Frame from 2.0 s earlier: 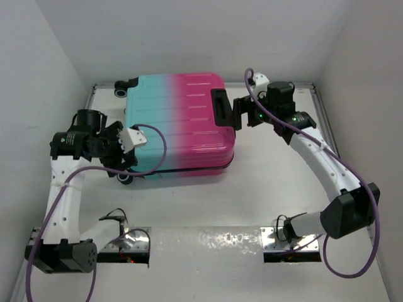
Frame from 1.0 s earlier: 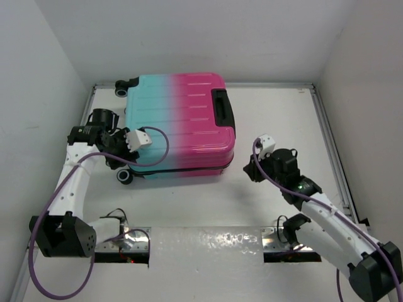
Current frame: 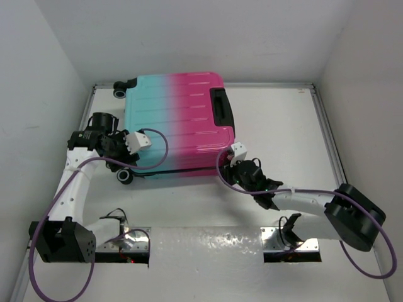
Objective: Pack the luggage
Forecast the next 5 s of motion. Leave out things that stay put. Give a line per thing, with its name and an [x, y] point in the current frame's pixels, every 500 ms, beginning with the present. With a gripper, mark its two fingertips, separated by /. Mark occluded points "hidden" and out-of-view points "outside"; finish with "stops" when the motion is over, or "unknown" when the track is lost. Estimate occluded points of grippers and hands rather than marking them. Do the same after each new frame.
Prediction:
pink and teal suitcase: [178, 125] [177, 124] [177, 124] [175, 124] [173, 123] [167, 120] [162, 118] [158, 121] [155, 125] [177, 122] [178, 122]
robot's left gripper: [118, 153]/[123, 165] [117, 153]/[122, 165] [117, 152]/[122, 164] [117, 152]/[122, 163] [116, 151]/[121, 162] [112, 150]/[117, 160] [103, 116]/[122, 134] [68, 118]/[82, 118] [95, 104]/[106, 107] [133, 61]/[149, 69] [154, 42]/[174, 60]
robot's right gripper: [220, 169]/[223, 168] [226, 168]/[226, 168] [235, 161]/[235, 161] [233, 149]/[233, 149] [228, 126]/[228, 126] [214, 108]/[214, 108] [212, 112]/[212, 112] [211, 119]/[211, 119] [205, 147]/[205, 147] [195, 169]/[195, 169] [195, 165]/[195, 165]

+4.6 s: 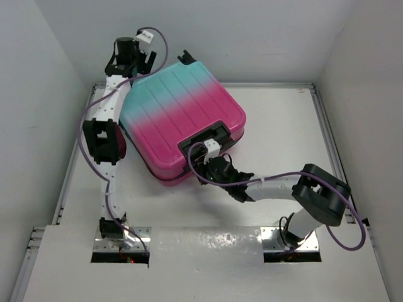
pink and teal suitcase: [180, 122] [178, 122] [176, 122] [176, 122] [176, 122] [176, 122] [176, 122] [176, 122] [176, 122] [175, 122] [169, 124]
robot's left gripper: [132, 59]/[149, 67] [158, 50]/[177, 68] [194, 130]/[201, 151] [202, 134]/[210, 150] [204, 139]/[207, 144] [205, 139]/[207, 144] [205, 139]/[207, 144] [204, 139]/[207, 144] [203, 141]/[206, 146] [201, 142]/[203, 148] [185, 152]/[186, 158]
robot's right gripper: [194, 169]/[194, 169] [197, 164]/[197, 164] [211, 164]/[212, 164] [219, 174]/[227, 170] [200, 169]/[208, 163] [201, 164]/[204, 162] [200, 165]/[203, 163] [201, 164]/[202, 163] [224, 151]/[225, 151] [234, 143]/[234, 143] [234, 149]/[234, 149]

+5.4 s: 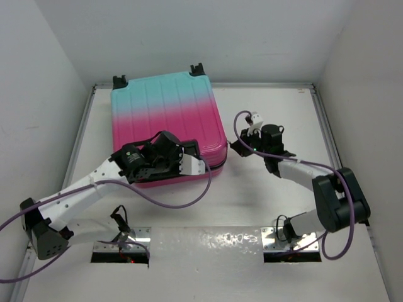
pink and teal suitcase: [167, 128] [164, 129] [159, 130] [157, 131] [157, 131] [160, 128] [171, 120] [155, 111] stops
robot's left gripper: [172, 158]/[172, 165] [164, 161]/[163, 167] [162, 161]/[161, 167] [155, 91]/[172, 113] [64, 132]/[79, 131] [96, 123]/[108, 124] [122, 66]/[141, 74] [121, 19]/[149, 32] [67, 105]/[92, 104] [84, 119]/[105, 115] [101, 119]/[108, 118]
robot's right gripper: [233, 144]/[233, 144] [218, 119]/[218, 119] [206, 96]/[206, 96] [206, 101]/[206, 101] [208, 105]/[208, 105] [209, 125]/[209, 125] [214, 143]/[214, 143] [172, 141]/[172, 141] [210, 118]/[216, 117] [208, 131]/[215, 129] [214, 108]/[225, 103]

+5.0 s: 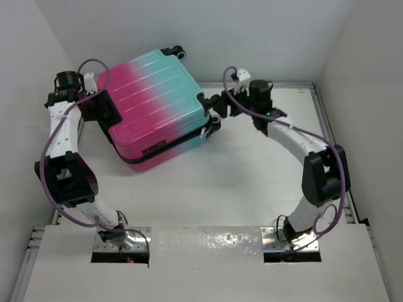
robot's left gripper: [101, 119]/[108, 118] [99, 116]/[106, 117] [94, 101]/[100, 103] [95, 99]/[101, 101] [95, 99]/[100, 101] [95, 99]/[100, 101] [95, 99]/[100, 101] [96, 102]/[100, 103] stops
robot's right gripper: [214, 108]/[225, 103] [216, 111]/[224, 93] [208, 119]/[211, 102] [214, 114]/[218, 92] [198, 137]/[199, 119] [200, 132]/[201, 123] [198, 135]/[199, 126] [205, 143]/[217, 126] [197, 172]/[213, 164] [175, 164]/[191, 159] [184, 159]/[188, 158]

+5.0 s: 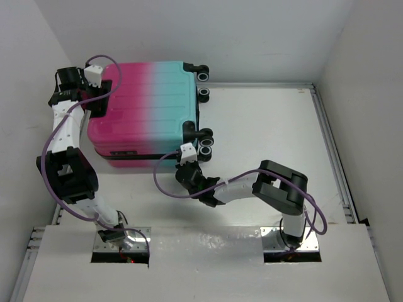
robot's left gripper: [95, 103]/[100, 105] [93, 105]/[97, 106] [92, 106]/[96, 107] [91, 107]/[95, 108] [91, 107]/[95, 108] [88, 106]/[95, 108] [138, 56]/[156, 79] [208, 119]/[214, 140] [200, 121]/[207, 142] [200, 120]/[206, 138] [200, 127]/[203, 135]
robot's right gripper: [184, 159]/[186, 159] [196, 155]/[196, 155] [200, 150]/[200, 150] [202, 146]/[202, 146] [206, 138]/[206, 138] [200, 135]/[200, 135] stops

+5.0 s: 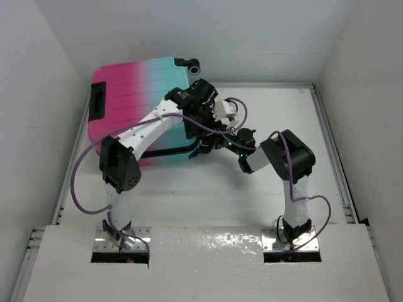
pink and teal suitcase: [145, 113] [141, 118] [139, 121] [139, 121] [139, 121] [139, 121] [138, 120] [138, 121] [137, 121] [135, 121] [133, 121]
robot's left gripper: [201, 125]/[203, 134] [182, 152]/[181, 161] [172, 159]/[169, 168] [171, 158]/[169, 168] [170, 159]/[167, 169] [170, 159]/[167, 169] [170, 157]/[167, 167] [168, 159]/[165, 169] [166, 159]/[164, 169] [163, 162]/[160, 172] [159, 148]/[162, 174]
robot's right gripper: [200, 137]/[200, 137] [185, 161]/[185, 161] [179, 163]/[179, 163] [174, 166]/[174, 165] [177, 165]/[177, 165] [193, 134]/[193, 134] [194, 125]/[194, 125] [208, 114]/[208, 114] [207, 108]/[207, 108] [198, 99]/[198, 99] [191, 102]/[191, 102]

